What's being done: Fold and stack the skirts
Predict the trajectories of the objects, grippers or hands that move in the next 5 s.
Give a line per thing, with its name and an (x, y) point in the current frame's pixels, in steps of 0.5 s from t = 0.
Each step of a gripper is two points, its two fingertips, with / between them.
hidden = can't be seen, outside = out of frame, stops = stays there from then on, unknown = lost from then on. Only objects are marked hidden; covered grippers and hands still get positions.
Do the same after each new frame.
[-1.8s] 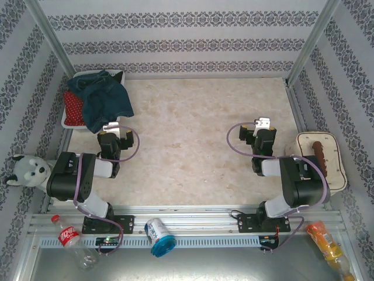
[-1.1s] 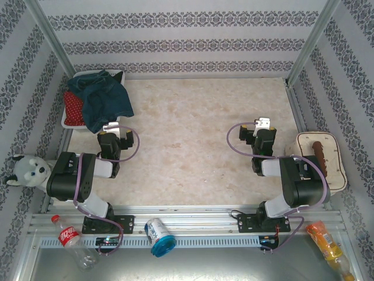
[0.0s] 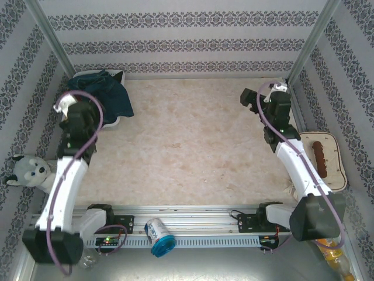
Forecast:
blue denim skirt: (102, 99) (102, 99) (103, 99) (144, 100) (190, 116) (215, 135) (215, 135) (213, 134) (203, 129) (197, 124) (186, 127)
robot's left gripper: (71, 118)/(92, 103) (84, 111)/(104, 102) (90, 100)/(91, 100) (135, 65)/(136, 65) (200, 126)/(201, 126) (176, 141)/(190, 150) (177, 152)/(191, 154) (186, 158)/(194, 160) (162, 115)/(162, 116) (148, 95)/(149, 95) (139, 90)/(140, 90)
robot's right gripper: (247, 91)/(266, 99) (235, 98)/(251, 108) (235, 101)/(250, 110) (235, 100)/(249, 110) (239, 107)/(253, 120) (237, 136)/(251, 147) (227, 151)/(242, 160) (222, 163)/(239, 162) (243, 120)/(243, 120) (241, 107)/(241, 107) (231, 115)/(231, 115)

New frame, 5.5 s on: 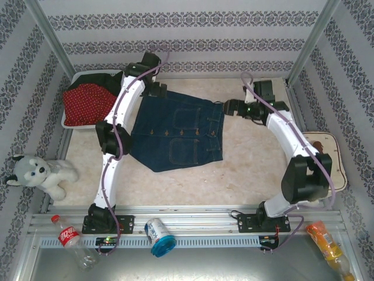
blue denim skirt: (175, 130) (175, 130) (176, 130) (176, 129) (180, 131) (181, 133) (181, 133) (181, 133) (181, 133) (180, 126) (178, 108)
robot's left gripper: (140, 93)/(160, 95) (120, 142)/(141, 137) (130, 147)/(141, 142) (135, 140)/(135, 140) (131, 109)/(132, 109) (130, 127)/(147, 120) (127, 153)/(140, 145) (132, 150)/(139, 145) (135, 153)/(141, 149) (133, 141)/(133, 141) (109, 79)/(109, 79)
robot's right gripper: (227, 108)/(245, 112) (215, 145)/(226, 149) (209, 135)/(219, 137) (214, 133)/(214, 133) (228, 112)/(228, 112) (220, 122)/(232, 126) (217, 135)/(233, 141) (211, 137)/(227, 141) (211, 147)/(220, 147) (222, 133)/(222, 133) (239, 99)/(239, 99)

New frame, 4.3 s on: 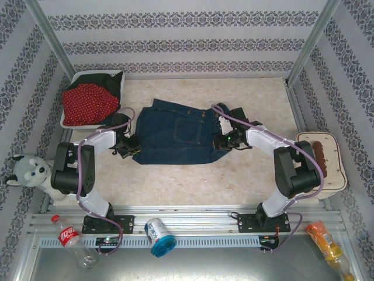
blue denim skirt: (181, 133) (179, 115) (177, 97) (176, 62) (176, 129) (176, 129) (177, 128) (177, 131) (181, 136) (184, 138) (184, 139)
robot's left gripper: (138, 151)/(138, 150) (117, 98)/(117, 98) (117, 59)/(117, 59) (121, 39)/(121, 39) (113, 143)/(130, 136) (135, 135)/(153, 126) (139, 157)/(155, 146) (143, 161)/(160, 150) (142, 170)/(159, 159) (144, 168)/(161, 157) (133, 141)/(150, 132)
robot's right gripper: (216, 146)/(216, 146) (234, 110)/(234, 110) (234, 80)/(234, 80) (230, 64)/(230, 64) (212, 156)/(221, 139) (209, 130)/(225, 135) (209, 137)/(220, 144) (215, 134)/(226, 138) (222, 151)/(222, 151) (225, 161)/(232, 164) (225, 144)/(233, 148)

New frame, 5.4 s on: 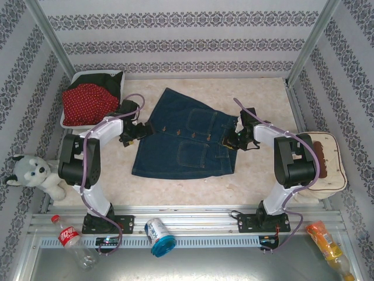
blue denim skirt: (183, 139) (184, 135) (184, 135) (182, 135) (187, 138) (189, 138) stops
robot's left gripper: (134, 142)/(151, 134) (140, 133)/(151, 129) (145, 129)/(147, 128) (140, 122)/(140, 122) (148, 133)/(151, 132) (134, 135)/(154, 129) (154, 169)/(170, 160) (157, 164)/(173, 154) (146, 111)/(162, 107) (153, 101)/(162, 100) (157, 96)/(157, 96)
robot's right gripper: (224, 144)/(225, 145) (223, 132)/(223, 132) (223, 135)/(223, 135) (227, 128)/(227, 128) (232, 139)/(234, 140) (223, 119)/(237, 128) (211, 109)/(223, 120) (216, 102)/(227, 114) (214, 130)/(229, 140) (213, 149)/(229, 158) (217, 158)/(232, 168)

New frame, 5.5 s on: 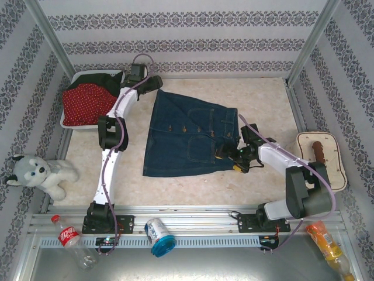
blue denim skirt: (189, 136) (189, 136) (189, 136) (188, 136) (186, 124) (185, 89) (173, 102) (176, 148) stops
robot's left gripper: (148, 86)/(158, 82) (131, 117)/(149, 108) (131, 177)/(144, 164) (141, 182)/(149, 172) (140, 169)/(140, 169) (125, 67)/(125, 67) (123, 111)/(123, 111) (127, 184)/(127, 184) (114, 191)/(123, 181) (153, 149)/(169, 139) (167, 142)/(183, 133)
robot's right gripper: (218, 157)/(233, 167) (233, 152)/(245, 166) (231, 157)/(240, 170) (233, 160)/(239, 170) (232, 157)/(232, 157) (235, 73)/(235, 73) (229, 122)/(229, 122) (225, 177)/(225, 177) (224, 179)/(224, 179) (223, 174)/(223, 174) (224, 173)/(224, 173)

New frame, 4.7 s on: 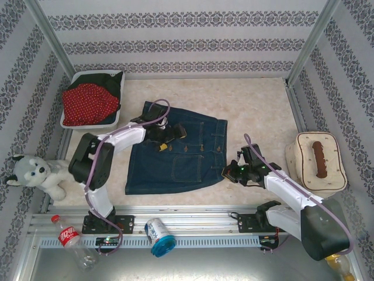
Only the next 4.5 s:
blue denim skirt: (174, 150) (174, 149) (175, 150) (175, 150) (175, 150) (175, 150) (175, 150) (175, 150) (176, 149) (175, 133)
robot's left gripper: (167, 146)/(183, 136) (157, 140)/(173, 131) (134, 142)/(149, 130) (134, 136)/(149, 128) (153, 132)/(154, 132) (125, 152)/(132, 150) (122, 195)/(133, 182) (128, 203)/(136, 192) (130, 181)/(130, 181) (126, 126)/(126, 126)
robot's right gripper: (223, 174)/(223, 174) (226, 176)/(226, 176) (226, 178)/(226, 178) (226, 178)/(226, 178) (226, 178)/(226, 178) (226, 178)/(226, 178) (226, 178)/(226, 178) (226, 177)/(226, 177) (226, 175)/(226, 175) (228, 139)/(228, 139)

